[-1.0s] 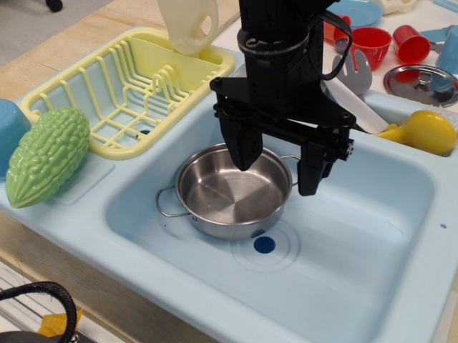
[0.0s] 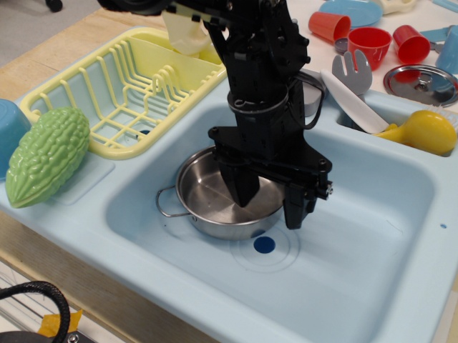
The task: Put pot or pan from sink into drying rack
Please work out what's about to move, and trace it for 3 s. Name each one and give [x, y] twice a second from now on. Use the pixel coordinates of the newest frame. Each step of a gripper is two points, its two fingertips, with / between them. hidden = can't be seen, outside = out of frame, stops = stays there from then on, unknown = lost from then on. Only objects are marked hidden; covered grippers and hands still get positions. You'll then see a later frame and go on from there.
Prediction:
small steel pot: [233, 192] [229, 192] [228, 189] [236, 155] [215, 107] [176, 72] [136, 57]
black gripper: [243, 205]/[293, 227] [260, 219]/[279, 228] [259, 209]/[273, 217] [275, 178]/[288, 185] [256, 132]/[268, 139] [210, 90]/[222, 96] [164, 69]/[175, 75]

